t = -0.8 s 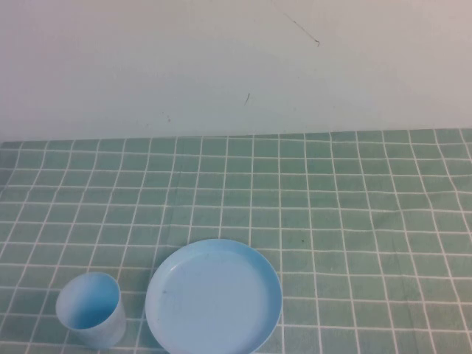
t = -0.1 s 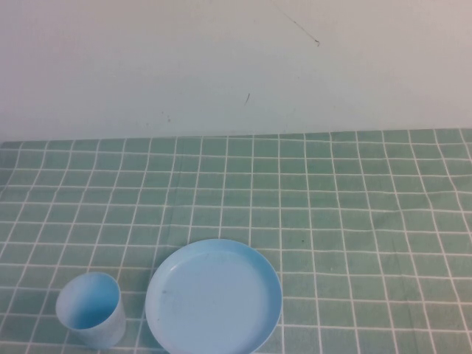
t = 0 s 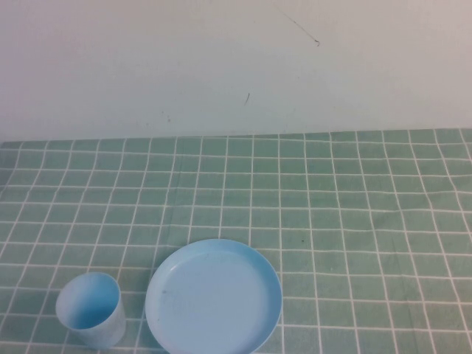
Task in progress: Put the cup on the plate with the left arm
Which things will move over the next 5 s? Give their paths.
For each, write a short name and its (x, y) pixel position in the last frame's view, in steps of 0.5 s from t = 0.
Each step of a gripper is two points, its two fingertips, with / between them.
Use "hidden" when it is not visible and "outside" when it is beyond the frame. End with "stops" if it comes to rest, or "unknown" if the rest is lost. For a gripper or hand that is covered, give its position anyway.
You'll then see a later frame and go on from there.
robot's left gripper: outside outside outside outside outside outside outside (7, 208)/(8, 208) (30, 238)/(63, 238) (41, 305)/(73, 306) (62, 312)/(75, 312)

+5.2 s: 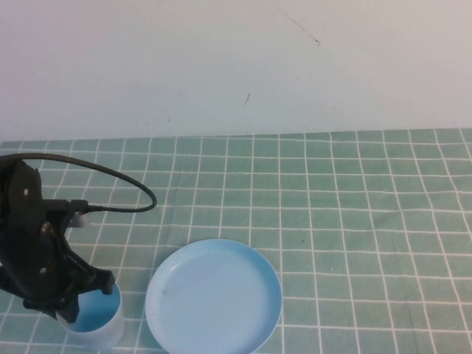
light blue cup: (91, 312) (103, 246) (203, 252) (207, 279) (207, 283) stops
robot's left gripper: (68, 316)/(69, 316) (77, 251)/(78, 251) (179, 249)/(180, 249) (181, 277)/(193, 279) (181, 211)/(225, 219) (133, 109)/(179, 118) outside outside outside outside outside

